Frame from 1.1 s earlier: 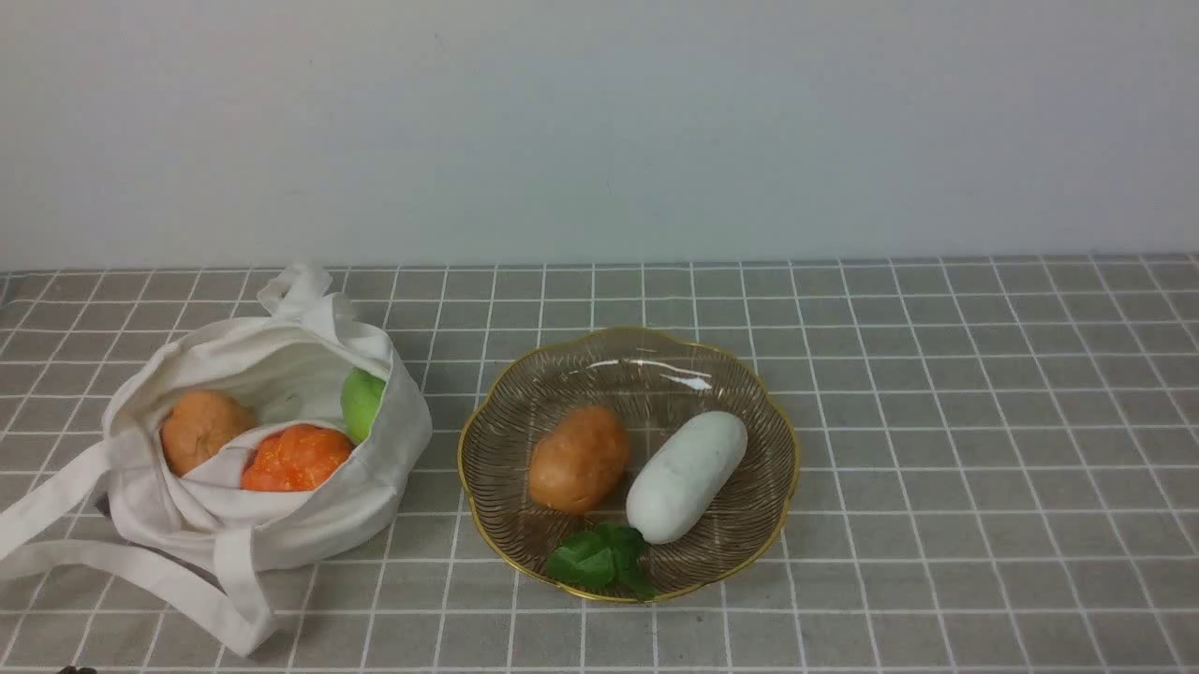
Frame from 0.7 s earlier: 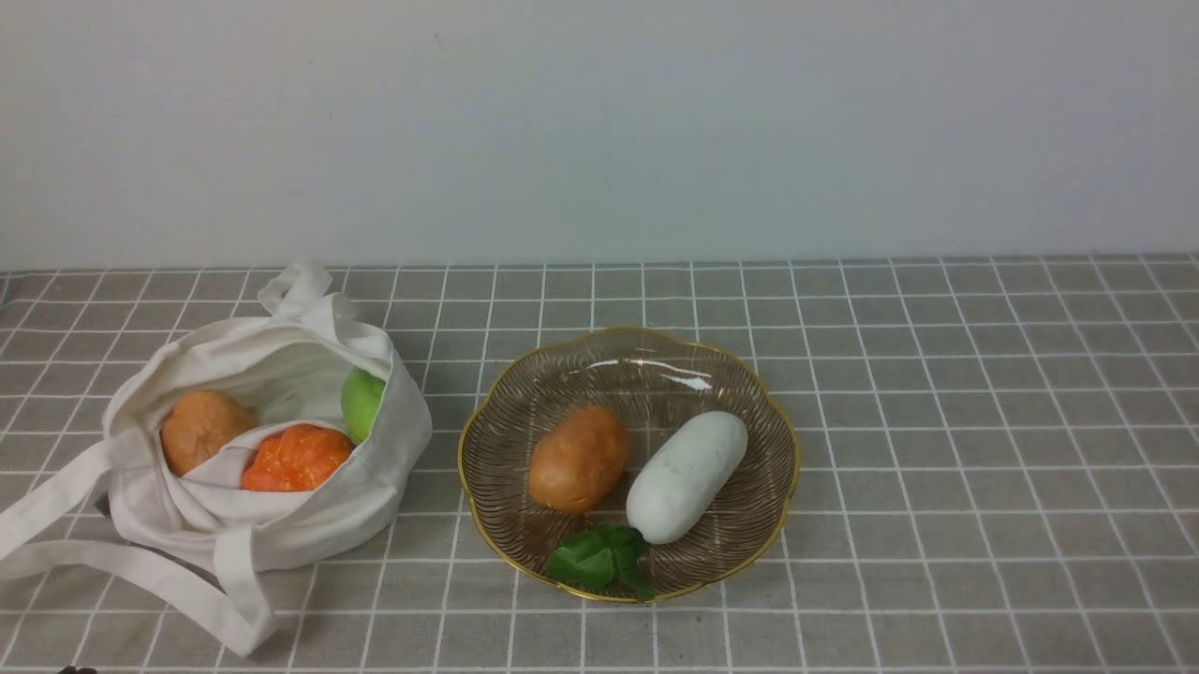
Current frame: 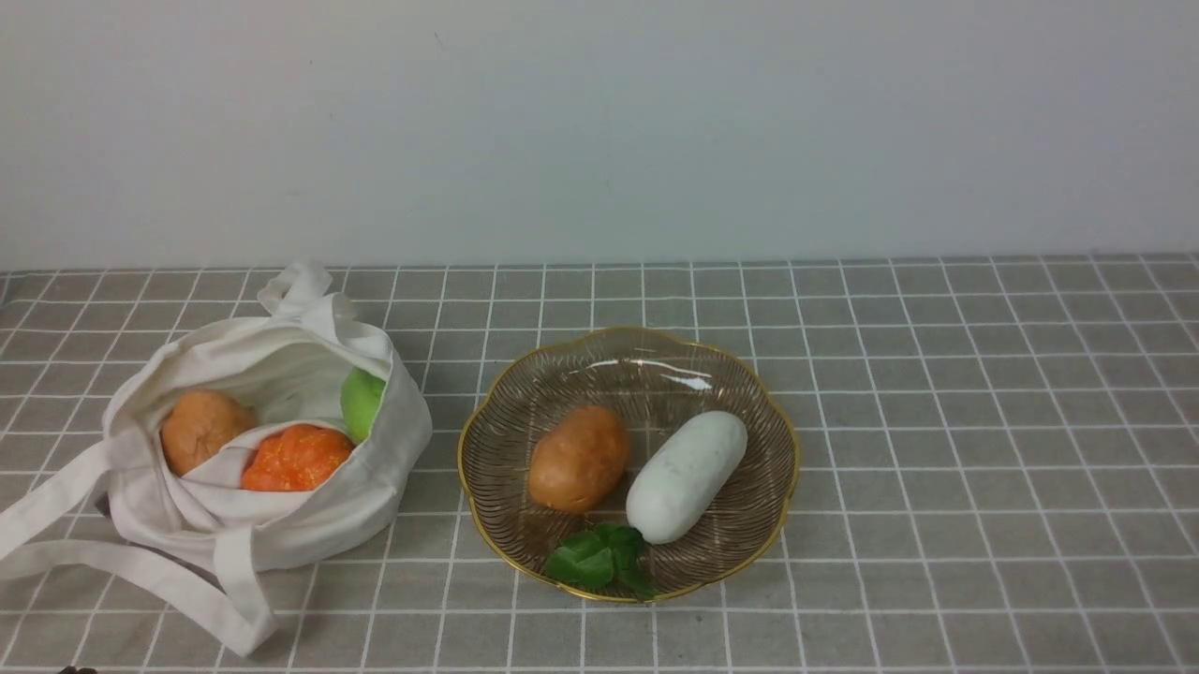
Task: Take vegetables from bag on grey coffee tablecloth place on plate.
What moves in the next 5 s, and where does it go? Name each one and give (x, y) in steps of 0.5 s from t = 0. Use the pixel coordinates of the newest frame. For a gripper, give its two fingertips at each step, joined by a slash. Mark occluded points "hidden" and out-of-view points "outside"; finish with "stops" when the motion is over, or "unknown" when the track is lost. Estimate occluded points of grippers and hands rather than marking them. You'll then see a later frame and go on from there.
large brown potato: (206, 433) (206, 433) (206, 433) (206, 433) (206, 433) (206, 433) (205, 433) (203, 430) (193, 410) (170, 364) (370, 351)
white cloth bag: (259, 449) (259, 449) (259, 449) (259, 449) (259, 449) (259, 449) (257, 449) (254, 447) (241, 456) (205, 483) (192, 513)
orange pumpkin: (298, 464) (298, 464) (298, 464) (298, 464) (298, 464) (298, 464) (297, 464) (293, 461) (286, 469) (265, 498) (250, 526)
green cucumber: (367, 406) (367, 406) (367, 406) (367, 406) (367, 406) (367, 406) (366, 408) (363, 411) (355, 419) (331, 439) (304, 452)
robot's left gripper: outside (107, 662)/(107, 662) outside (132, 466)/(132, 466) (237, 435)/(238, 435) (180, 411)/(228, 412) (168, 411)/(240, 414) (180, 418)/(250, 421) (183, 418)/(246, 420) (141, 306)/(212, 310) (325, 288)/(387, 293)

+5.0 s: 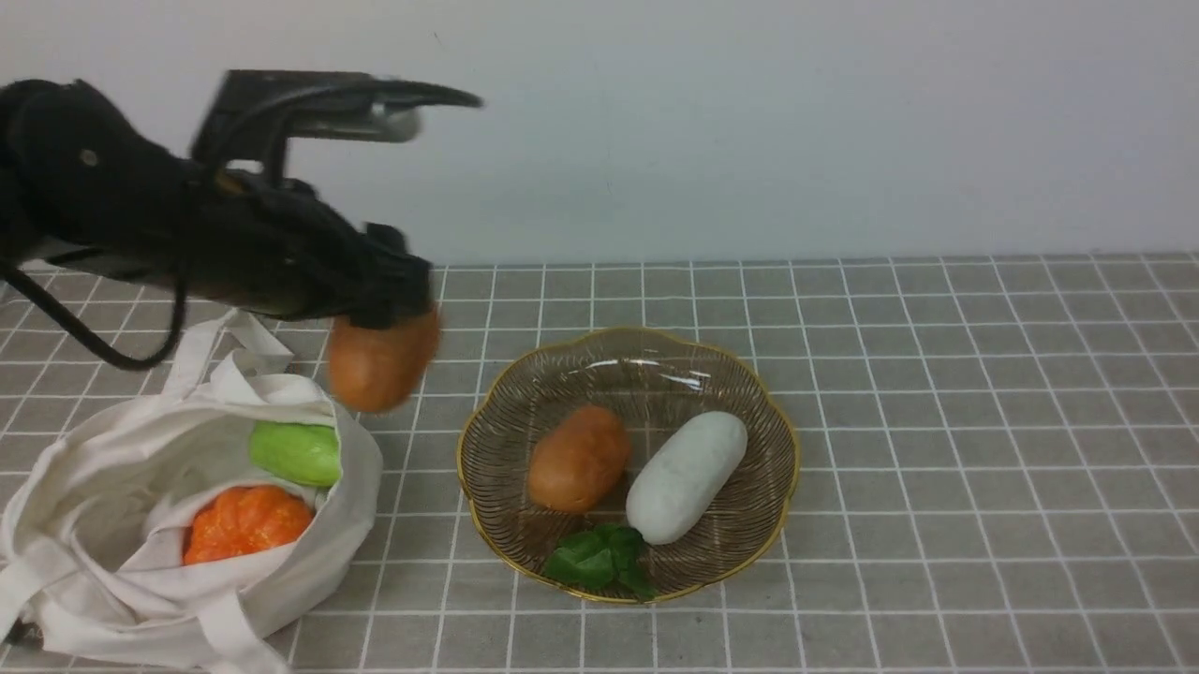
large brown potato: (384, 350) (576, 476) (602, 513) (595, 507) stops
robot's left gripper: (360, 291)/(421, 298) (562, 424)/(618, 426) (595, 441)/(648, 448) (599, 365)/(683, 380) outside outside outside outside (88, 672)/(88, 672) outside outside

